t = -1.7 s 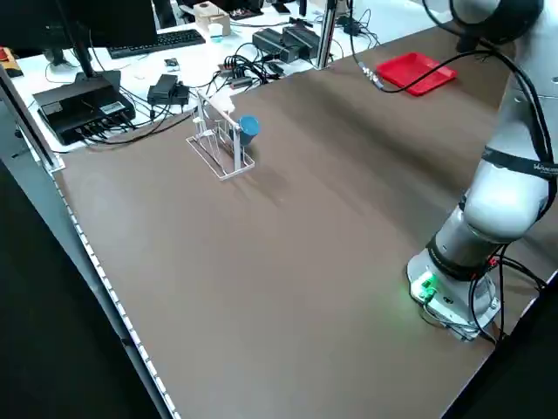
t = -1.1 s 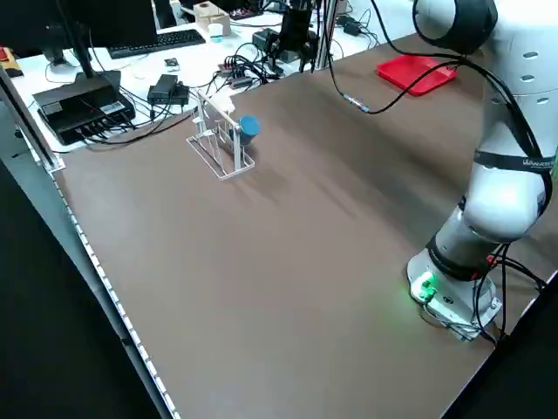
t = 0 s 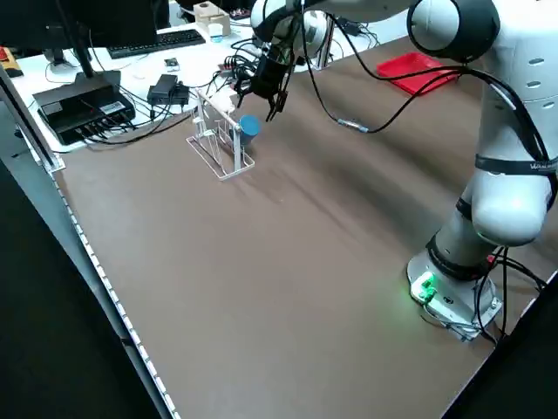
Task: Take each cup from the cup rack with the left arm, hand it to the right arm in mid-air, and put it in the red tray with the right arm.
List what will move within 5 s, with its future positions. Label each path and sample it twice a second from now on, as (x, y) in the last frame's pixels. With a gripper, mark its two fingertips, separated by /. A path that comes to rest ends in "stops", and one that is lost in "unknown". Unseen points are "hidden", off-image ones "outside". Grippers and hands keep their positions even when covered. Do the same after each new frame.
blue cup: (247, 129) (247, 129) (247, 129) (247, 128) (248, 124) (265, 102) (286, 78) (319, 55) (365, 34) (400, 16) hidden
left gripper: (238, 107)/(268, 121) (236, 113)/(265, 127) (234, 119)/(262, 133) (233, 123)/(259, 137) (236, 120)/(257, 132) (254, 98)/(276, 109) (274, 73)/(298, 83) (307, 49)/(332, 57) (353, 28)/(378, 32) (389, 11)/(412, 13) outside

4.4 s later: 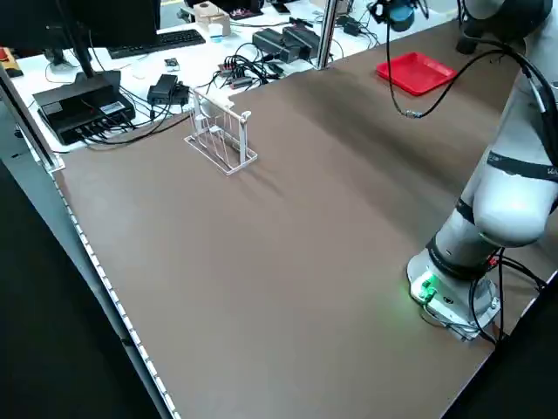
left gripper: (389, 11)/(412, 13) outside outside outside outside outside outside outside (278, 19)/(301, 38) (262, 31)/(284, 50) (241, 46)/(262, 66)

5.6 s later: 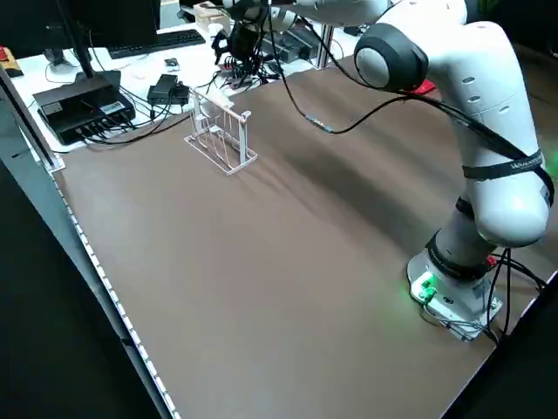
white cup: (217, 103) (217, 103) (217, 103) (217, 102) (217, 95) (216, 88) (234, 78) (279, 64) (323, 50) (368, 32) (406, 16)
left gripper: (215, 65)/(235, 85) (213, 74)/(232, 93) (210, 83)/(228, 101) (208, 91)/(225, 109) (209, 85)/(225, 102) (210, 78)/(226, 95) (227, 68)/(244, 83) (271, 53)/(291, 64) (314, 38)/(337, 44) (357, 26)/(380, 24) (395, 17)/(417, 7)

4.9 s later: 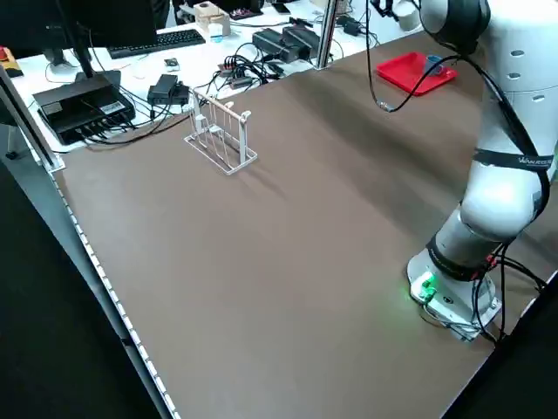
white cup: (406, 16) hidden hidden hidden hidden hidden hidden hidden hidden hidden (422, 66)

